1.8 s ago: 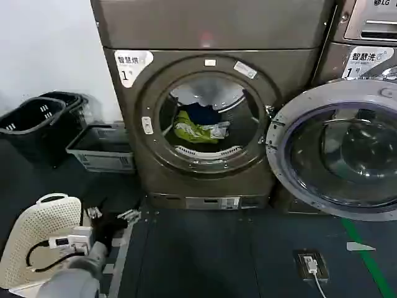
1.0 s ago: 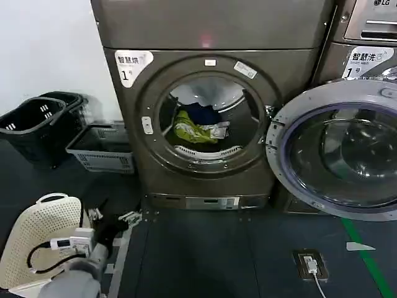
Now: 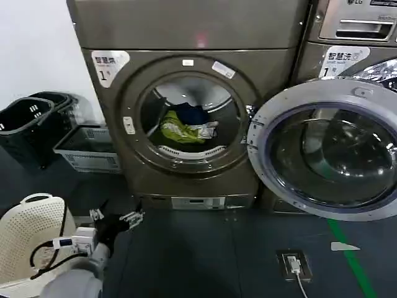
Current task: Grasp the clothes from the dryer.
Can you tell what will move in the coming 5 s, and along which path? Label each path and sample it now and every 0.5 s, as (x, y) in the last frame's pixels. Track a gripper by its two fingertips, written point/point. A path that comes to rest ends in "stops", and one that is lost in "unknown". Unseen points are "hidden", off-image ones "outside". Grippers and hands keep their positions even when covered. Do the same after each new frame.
yellow-green garment: (182, 130) (172, 130) (169, 130) (166, 130) (164, 132) (163, 136) (161, 141) (160, 146) (159, 152) (156, 161) (156, 170)
black robot gripper: (108, 199)/(141, 201) (112, 200)/(144, 202) (113, 198)/(145, 200) (114, 196)/(146, 198) stops

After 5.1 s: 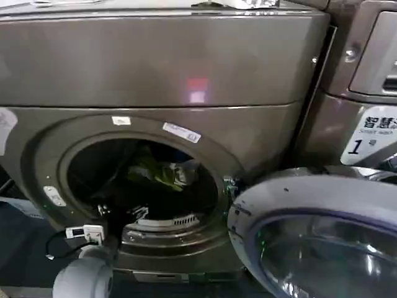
yellow-green garment: (156, 172) (155, 179) (154, 178) (154, 178) (154, 178) (154, 178) (154, 178) (156, 179) (159, 177) (161, 176) (167, 171)
black robot gripper: (115, 193)/(147, 195) (117, 191)/(149, 192) (124, 170)/(151, 171) (135, 158)/(157, 160) (144, 164)/(165, 164) (146, 175)/(169, 170) (149, 181)/(171, 175) (154, 181)/(167, 176) (158, 177)/(167, 173) (161, 172)/(166, 170) (162, 159)/(166, 157)

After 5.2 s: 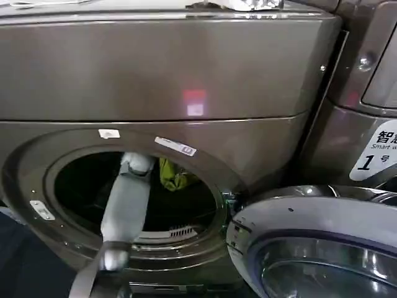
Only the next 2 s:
black robot gripper: (163, 152)/(167, 151) (165, 143)/(169, 143) stops

